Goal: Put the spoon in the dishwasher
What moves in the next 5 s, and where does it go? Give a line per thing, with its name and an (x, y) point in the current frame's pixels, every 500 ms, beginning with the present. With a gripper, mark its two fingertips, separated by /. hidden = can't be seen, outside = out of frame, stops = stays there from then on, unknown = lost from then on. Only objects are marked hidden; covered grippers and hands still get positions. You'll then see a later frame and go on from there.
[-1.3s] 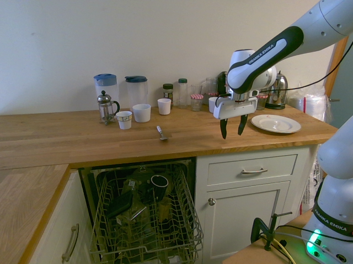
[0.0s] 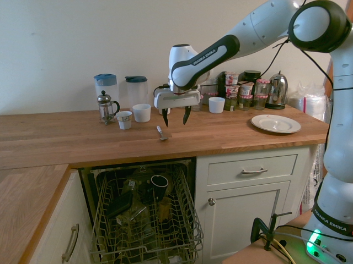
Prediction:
metal spoon with white handle: (161, 133) (161, 133) (161, 133) (161, 133) (161, 133) (161, 133) (162, 134) (160, 124) (157, 126) (171, 154) (178, 179)
robot gripper: (167, 127)/(184, 124) (161, 131)/(178, 128) (155, 135)/(172, 133) (153, 137)/(169, 135) (155, 138)/(169, 136) (159, 137)/(166, 136) (160, 137)/(163, 137) (158, 128)/(160, 128) (155, 131)/(158, 131) (170, 158)/(173, 158) (176, 182)/(180, 182)

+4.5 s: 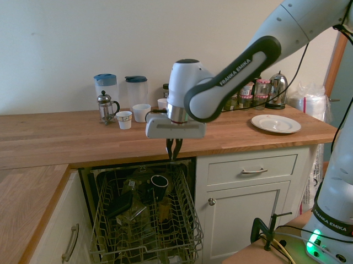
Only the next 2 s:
metal spoon with white handle: (172, 156) (178, 181) (181, 198) (180, 206) (178, 213)
robot gripper: (171, 160)/(174, 160) (177, 184)/(180, 184) (180, 202)/(183, 201) (178, 209)/(182, 209) (177, 217)/(180, 216)

